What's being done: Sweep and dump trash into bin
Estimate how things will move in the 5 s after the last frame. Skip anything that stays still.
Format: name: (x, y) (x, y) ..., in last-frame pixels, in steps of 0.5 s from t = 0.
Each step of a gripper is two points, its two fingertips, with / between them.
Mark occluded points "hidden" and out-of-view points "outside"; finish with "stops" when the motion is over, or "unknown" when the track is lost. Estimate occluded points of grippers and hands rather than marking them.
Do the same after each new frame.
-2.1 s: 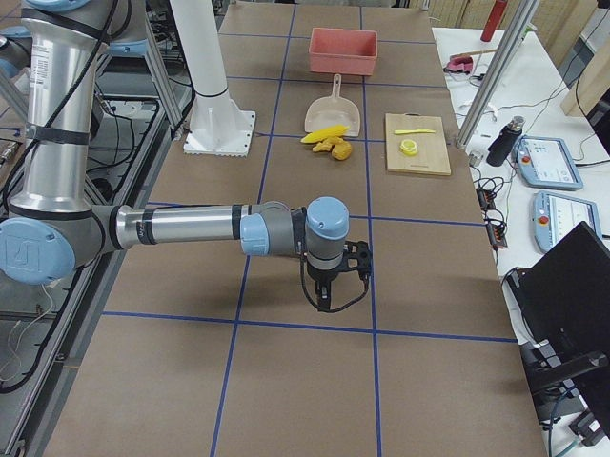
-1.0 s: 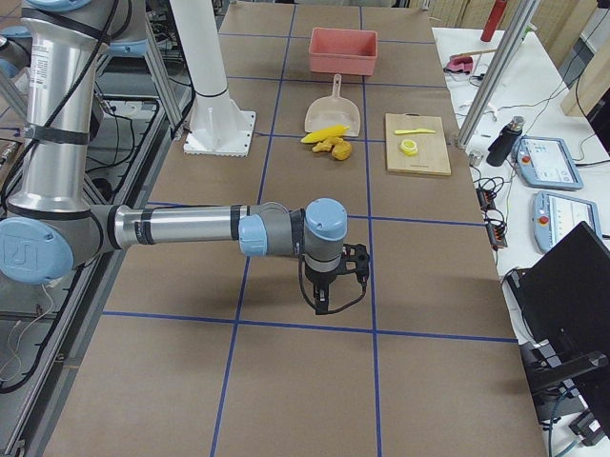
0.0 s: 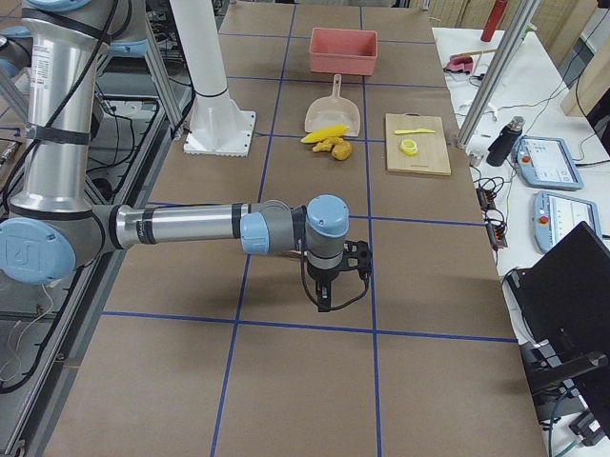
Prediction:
robot's left gripper: outside/(329, 3) outside/(331, 2) outside/(334, 2) (343, 2)/(336, 8) (347, 25)/(334, 29) (342, 46)/(324, 47) (345, 56)/(325, 56) (341, 75)/(322, 75) stops
robot's right gripper: (321, 277)/(323, 308) (324, 265)/(327, 296) (325, 248)/(327, 277) (329, 235)/(330, 263) (327, 235)/(327, 263) (316, 214)/(312, 239) (299, 210)/(292, 233) (289, 221)/(281, 243) (280, 236)/(273, 258) (277, 240)/(271, 256) (273, 234)/(271, 241)

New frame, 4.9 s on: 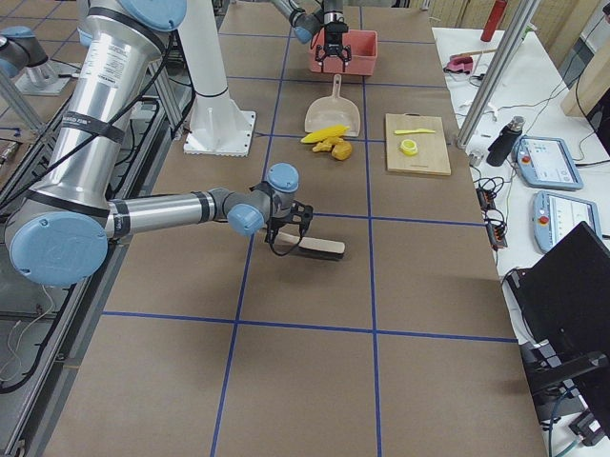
beige hand brush with black bristles: (306, 245) (306, 204) (307, 162) (314, 154) (319, 152) (319, 147) (319, 141) (319, 134) (320, 127) (321, 120) (325, 121)
yellow toy corn cob: (324, 133) (324, 133) (324, 133) (324, 133) (323, 133) (322, 131) (319, 126) (316, 122) stops
tan toy ginger root: (327, 144) (327, 144) (327, 144) (327, 144) (328, 142) (330, 139) (328, 131) (327, 123) (329, 119) (330, 116) (331, 115)
brown toy potato: (341, 150) (341, 150) (341, 150) (341, 149) (342, 146) (343, 141) (342, 134) (341, 127) (342, 122) (344, 118) (345, 116)
robot's left gripper: (342, 77)/(322, 77) (343, 85)/(325, 86) (342, 93)/(324, 93) (344, 97)/(326, 97) stops
robot's right gripper: (273, 238)/(271, 244) (273, 192)/(272, 198) (273, 157)/(273, 163) (283, 155)/(283, 160) (289, 155)/(289, 160) (291, 149)/(291, 154) (291, 143)/(291, 147) (292, 135)/(292, 140) (293, 128)/(293, 132) (294, 121)/(294, 125) (295, 113)/(295, 117)

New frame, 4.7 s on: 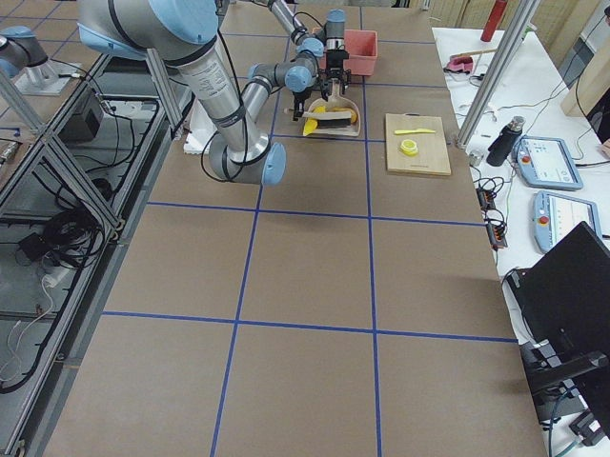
beige hand brush with black bristles: (321, 117) (327, 123) (332, 128) (337, 134) (329, 174) (321, 215) (313, 255) (306, 272) (301, 283) stops
beige dustpan: (333, 111) (333, 111) (333, 111) (333, 111) (334, 110) (336, 110) (338, 109) (344, 89) (346, 68) (341, 47) (339, 30)
yellow toy corn cob: (314, 120) (314, 120) (314, 120) (314, 120) (316, 120) (319, 120) (322, 120) (327, 102) (329, 82) (325, 61) (324, 44)
tan toy ginger root: (331, 114) (330, 115) (330, 116) (330, 116) (331, 116) (333, 115) (334, 114) (339, 95) (340, 74) (335, 53) (333, 36)
brown toy potato: (345, 116) (345, 116) (345, 116) (345, 115) (347, 114) (348, 113) (350, 111) (355, 91) (356, 70) (350, 50) (347, 33)
robot's left gripper: (342, 100)/(324, 100) (341, 100)/(324, 100) (341, 100)/(324, 100) (340, 101)/(325, 101) (337, 102)/(328, 102) (336, 102)/(329, 102) (337, 101)/(330, 101) (341, 90)/(334, 90) (343, 59)/(336, 60) (338, 39)/(332, 40) (329, 20)/(323, 22)
robot's right gripper: (294, 118)/(295, 123) (297, 110)/(297, 114) (299, 102)/(298, 106) (304, 128)/(304, 133) (299, 171)/(298, 177) (288, 217)/(287, 223) (279, 249)/(277, 257) (271, 269)/(269, 277) (267, 275)/(266, 283) (267, 277)/(265, 285) (274, 265)/(268, 291)

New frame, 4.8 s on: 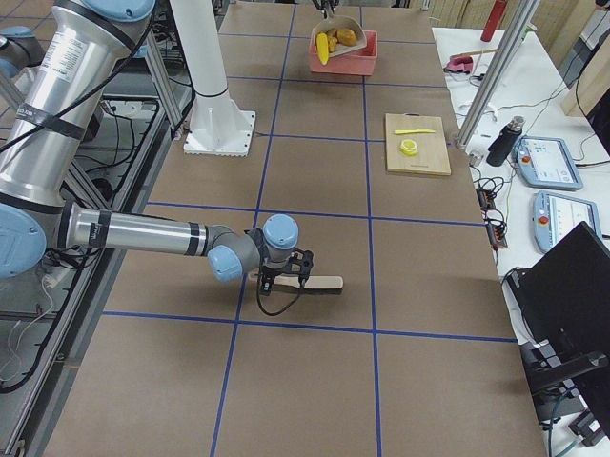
beige dustpan: (337, 34) (340, 23) (344, 13) (347, 8) (352, 9) (351, 10) (345, 16) (338, 37) (331, 59) (329, 76) (330, 90)
yellow toy corn cob: (322, 48) (326, 38) (330, 28) (330, 31) (326, 46) (324, 52) (325, 51) (325, 51) (325, 51) (325, 51) hidden
tan toy ginger root: (332, 40) (335, 29) (338, 18) (338, 22) (336, 38) (334, 46) (333, 49) (333, 49) (333, 49) (333, 49) hidden
brown toy potato: (346, 37) (348, 26) (349, 15) (347, 21) (341, 42) (340, 51) (341, 51) (341, 51) (340, 51) (340, 51) hidden
robot's left gripper: (332, 27)/(326, 28) (329, 11)/(323, 13) (331, 3)/(326, 5) outside outside outside outside/(334, 1) (342, 10)/(335, 12) (338, 44)/(331, 44) (329, 71)/(322, 71) (329, 89)/(323, 88)
robot's right gripper: (270, 272)/(265, 290) (279, 261)/(271, 289) (277, 284)/(271, 315) (288, 304)/(286, 337) (290, 304)/(288, 337) (291, 301)/(289, 334) (288, 306)/(285, 339) (288, 309)/(284, 342) (292, 307)/(289, 341) stops

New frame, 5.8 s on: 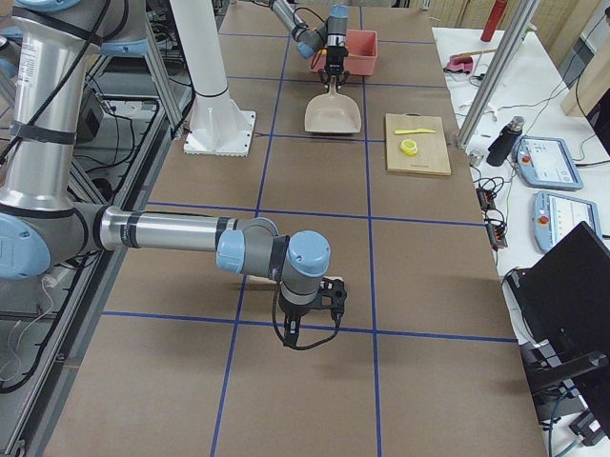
robot's left gripper: (334, 100)/(328, 100) (334, 102)/(328, 102) (335, 103)/(328, 103) (336, 104)/(329, 103) (336, 104)/(329, 104) (336, 104)/(330, 104) (339, 104)/(327, 103) (343, 100)/(324, 99) (350, 82)/(330, 82) (368, 60)/(349, 66) (378, 25)/(365, 35)

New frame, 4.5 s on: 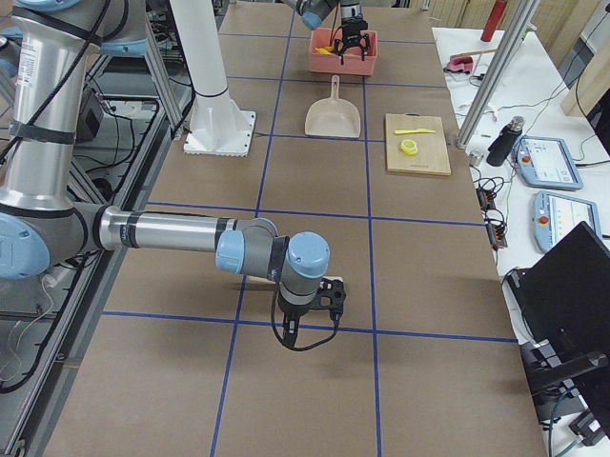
robot's left gripper: (369, 58)/(351, 64) (378, 23)/(365, 33) (362, 3)/(354, 12) outside/(339, 3) outside/(328, 4) stops

